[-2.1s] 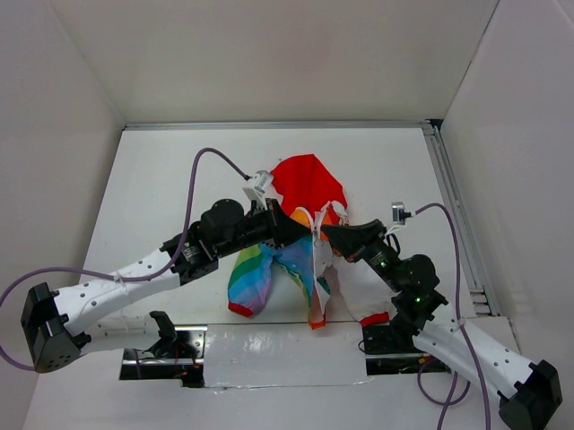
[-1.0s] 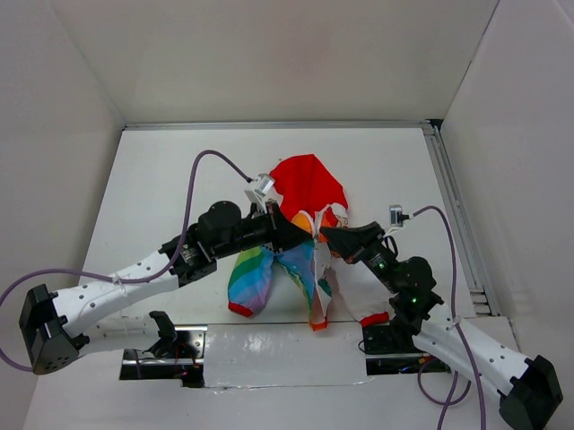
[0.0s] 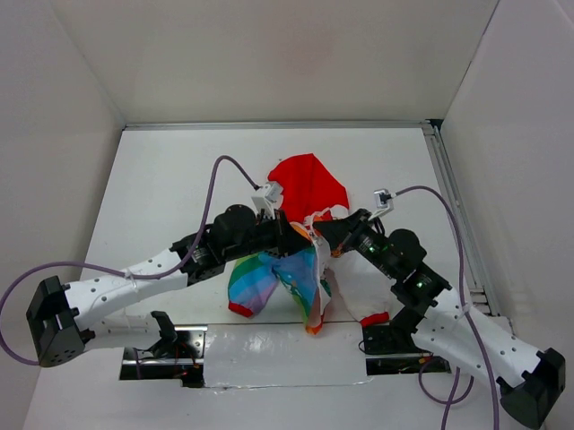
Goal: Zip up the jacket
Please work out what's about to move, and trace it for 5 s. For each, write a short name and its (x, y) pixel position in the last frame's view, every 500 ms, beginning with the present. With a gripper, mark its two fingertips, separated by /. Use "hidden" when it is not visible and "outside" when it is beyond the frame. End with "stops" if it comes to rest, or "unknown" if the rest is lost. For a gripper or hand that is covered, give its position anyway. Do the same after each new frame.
robot's left gripper: (310, 243)/(310, 243) (298, 267)/(299, 267) (293, 270)/(294, 270) (294, 269)/(295, 269) (295, 271)/(296, 271) (295, 269)/(296, 269) (293, 270)/(293, 270) (295, 270)/(296, 270) (298, 271)/(299, 272) stops
robot's right gripper: (315, 221)/(315, 221) (307, 234)/(320, 235) (303, 264)/(330, 255) (298, 283)/(317, 272) (297, 282)/(311, 273) (299, 271)/(304, 268) (298, 275)/(304, 272) (300, 271)/(306, 269) (301, 273)/(306, 273) (305, 267)/(310, 268) (311, 262)/(316, 261)

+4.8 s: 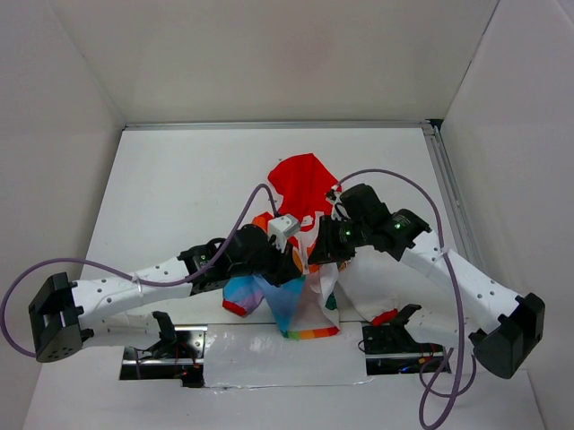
robot's left gripper: (300, 273)/(300, 274) (299, 281)/(300, 281) (293, 294)/(293, 295) (294, 289)/(295, 290) (293, 289)/(294, 290) (292, 289)/(293, 290) (291, 290)/(291, 290) (294, 284)/(294, 285) (288, 288)/(289, 289) stops
robot's right gripper: (310, 260)/(315, 260) (307, 264)/(311, 262) (309, 247)/(309, 247) (304, 282)/(310, 276) (303, 299)/(310, 294) (298, 293)/(301, 291) (300, 293)/(300, 293) (304, 284)/(304, 284) (299, 295)/(299, 295) stops

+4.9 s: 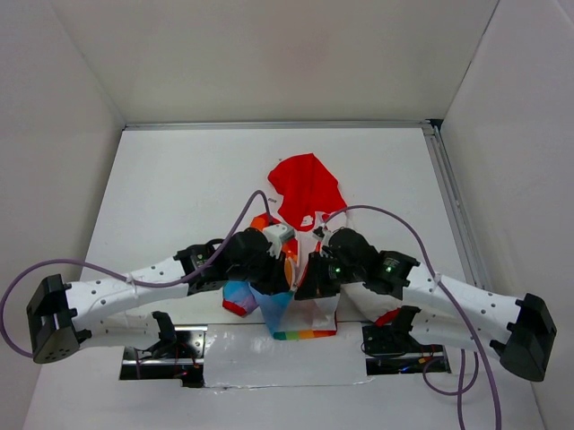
robot's left gripper: (288, 287)/(289, 287) (287, 283)/(287, 283) (288, 282)/(289, 283) (287, 283)/(288, 283) (287, 284)/(287, 284) (287, 285)/(287, 285) (287, 284)/(287, 284) (286, 284)/(287, 284) (286, 284)/(287, 285) (287, 290)/(287, 291) (281, 303)/(281, 303)
robot's right gripper: (295, 297)/(297, 297) (292, 296)/(300, 298) (285, 298)/(296, 298) (284, 291)/(295, 290) (288, 286)/(299, 284) (290, 282)/(301, 280) (290, 290)/(299, 288) (292, 287)/(295, 287) (293, 286)/(293, 286) (298, 273)/(298, 273) (308, 244)/(308, 244)

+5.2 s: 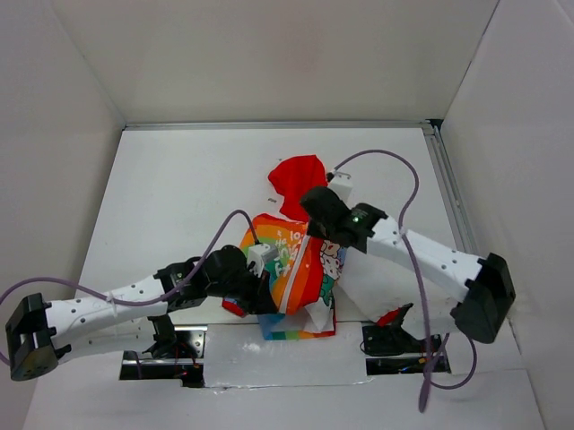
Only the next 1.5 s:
robot's left gripper: (276, 310)/(277, 310) (274, 312)/(275, 313) (252, 302)/(278, 311) (225, 243)/(253, 237)
robot's right gripper: (315, 226)/(315, 226) (332, 151)/(332, 151) (316, 131)/(343, 141) (410, 156)/(433, 178)

